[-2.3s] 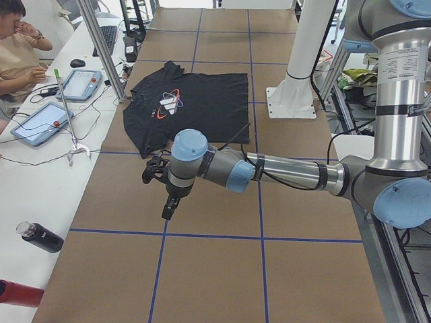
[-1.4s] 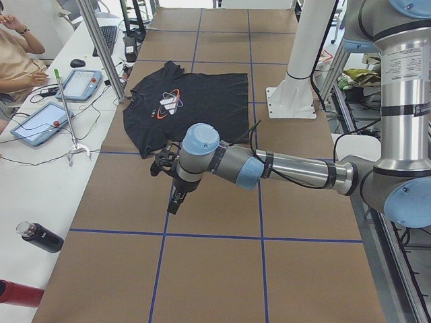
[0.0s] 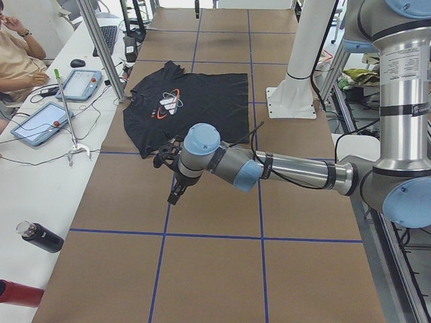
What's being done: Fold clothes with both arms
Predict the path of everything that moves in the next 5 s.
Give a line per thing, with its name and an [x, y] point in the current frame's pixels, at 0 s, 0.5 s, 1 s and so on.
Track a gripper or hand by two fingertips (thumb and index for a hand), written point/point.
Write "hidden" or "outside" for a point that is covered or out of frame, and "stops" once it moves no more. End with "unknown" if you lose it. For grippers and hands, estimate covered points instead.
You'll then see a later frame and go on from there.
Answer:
robot's left gripper: [174, 200]/[187, 180] [173, 195]/[187, 177] [174, 194]/[188, 176] [175, 194]/[188, 176] [175, 193]/[188, 175] stops
robot's right gripper: [198, 17]/[198, 13] [183, 32]/[184, 27] [175, 45]/[175, 39] [172, 53]/[171, 47] [169, 58]/[169, 52] [169, 60]/[169, 54] [170, 63]/[170, 57] [169, 61]/[169, 61] [166, 62]/[166, 62] [165, 74]/[166, 74] [163, 80]/[163, 80]

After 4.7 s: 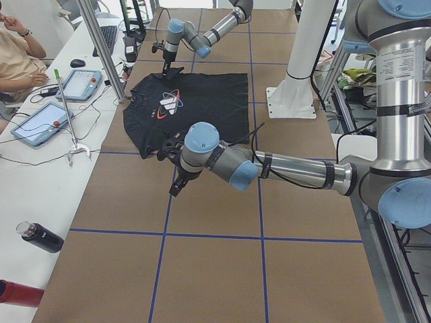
human hand on the left: [5, 23]/[1, 17] [3, 22]/[1, 17] [3, 22]/[1, 17] [4, 22]/[1, 16] [11, 29]/[6, 25] [21, 41]/[15, 40] [32, 54]/[24, 55] [36, 55]/[34, 57] [40, 57]/[43, 60] [43, 58]/[50, 61] [45, 58]/[51, 62]
human hand on the right: [44, 73]/[49, 77] [44, 73]/[49, 77] [44, 73]/[49, 77] [44, 73]/[49, 77] [41, 68]/[46, 72] [35, 59]/[41, 63] [28, 51]/[36, 55] [34, 53]/[41, 56] [40, 55]/[47, 57] [43, 57]/[50, 59] [44, 60]/[50, 62]
robot's left gripper: [176, 192]/[190, 173] [175, 187]/[189, 169] [167, 157]/[179, 140] [151, 147]/[162, 133] [141, 157]/[150, 143] [137, 162]/[143, 148] [141, 159]/[145, 149] [143, 157]/[145, 150] stops
robot's right gripper: [164, 77]/[164, 77] [164, 82]/[164, 82] [165, 86]/[165, 85] [168, 83]/[171, 78] [176, 75]/[180, 69] [183, 70]/[186, 65] stops

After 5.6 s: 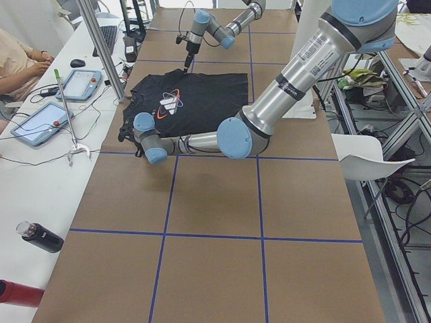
robot's left gripper: [142, 150]/[142, 150] [148, 126]/[148, 126] [155, 111]/[155, 111] [154, 111]/[154, 110] [158, 108]/[159, 98] [177, 101]/[178, 84] [186, 96]/[185, 79] [188, 96]/[187, 79] [187, 97]/[186, 80] [187, 98]/[186, 81] [187, 100]/[187, 83]
robot's right gripper: [185, 71]/[187, 66] [185, 71]/[188, 66] [185, 71]/[188, 66] [186, 71]/[188, 66] [192, 68]/[196, 64] [211, 66]/[218, 64] [230, 68]/[238, 66] [241, 71]/[249, 69] [245, 74]/[252, 71] stops

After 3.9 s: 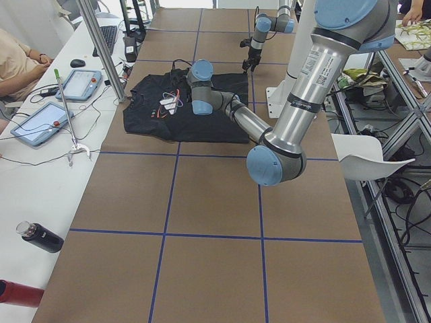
black printed T-shirt: [187, 106] [187, 106] [187, 106] [187, 106] [188, 106] [190, 106] [193, 104] [197, 102] stops
human hand on the right: [44, 64]/[50, 66] [44, 64]/[50, 66] [44, 64]/[50, 66] [44, 64]/[50, 66] [44, 64]/[50, 66] [43, 63]/[49, 64] [41, 59]/[48, 62] [39, 56]/[47, 60] [25, 48]/[30, 49] [9, 39]/[10, 36] [15, 44]/[16, 42]
robot's left gripper: [187, 97]/[186, 79] [187, 98]/[186, 80] [187, 100]/[186, 83] [188, 102]/[187, 85] [189, 103]/[188, 85] [207, 110]/[205, 93] [235, 122]/[231, 106] [252, 129]/[246, 115] [257, 136]/[252, 124] [260, 138]/[256, 128] [261, 138]/[258, 131]
robot's right gripper: [244, 73]/[251, 70] [245, 74]/[251, 72] [246, 75]/[250, 73] [247, 74]/[248, 73] [246, 72]/[246, 72] [248, 70]/[248, 70] [253, 66]/[253, 66] [256, 65]/[256, 65] stops

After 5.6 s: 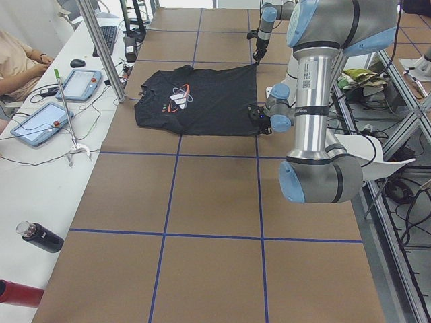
black printed T-shirt: [199, 101] [199, 99] [202, 98] [207, 98] [209, 98] [205, 98] [199, 99] [193, 100] [188, 100] [185, 100] [184, 100]
robot's left gripper: [259, 132]/[259, 132] [260, 122]/[260, 122] [271, 113]/[271, 113] [276, 111]/[276, 111] [276, 111]/[276, 111] [264, 99]/[264, 99] [240, 97]/[240, 96] [214, 102]/[214, 102] [189, 104]/[189, 104] [175, 111]/[175, 111] [169, 116]/[169, 116]
robot's right gripper: [257, 63]/[257, 63] [257, 62]/[257, 62] [263, 58]/[263, 58] [267, 56]/[267, 56] [268, 54]/[268, 54] [256, 47]/[256, 47] [237, 40]/[237, 40] [223, 38]/[223, 38] [208, 41]/[208, 41] [195, 43]/[195, 43] [184, 50]/[184, 50]

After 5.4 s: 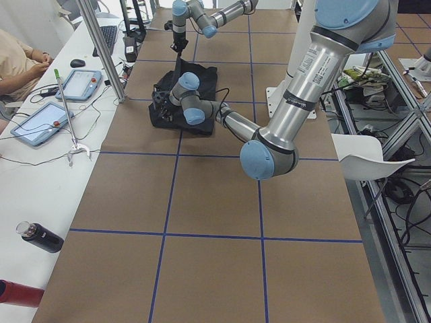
robot's left gripper: [162, 118]/[162, 118] [157, 123]/[157, 123] [155, 127]/[154, 121] [154, 122]/[153, 115] [156, 118]/[154, 111] [156, 118]/[155, 111] [156, 118]/[155, 111] [156, 119]/[155, 112] [156, 120]/[155, 113] [156, 120]/[155, 113] [158, 117]/[157, 110]
robot's right gripper: [179, 54]/[179, 54] [176, 57]/[177, 57] [171, 58]/[178, 55] [180, 58]/[188, 55] [200, 64]/[207, 61] [206, 68]/[213, 66] [209, 70]/[216, 67] [211, 70]/[216, 68] [212, 69]/[215, 68] [215, 67]/[215, 67] [227, 63]/[227, 63]

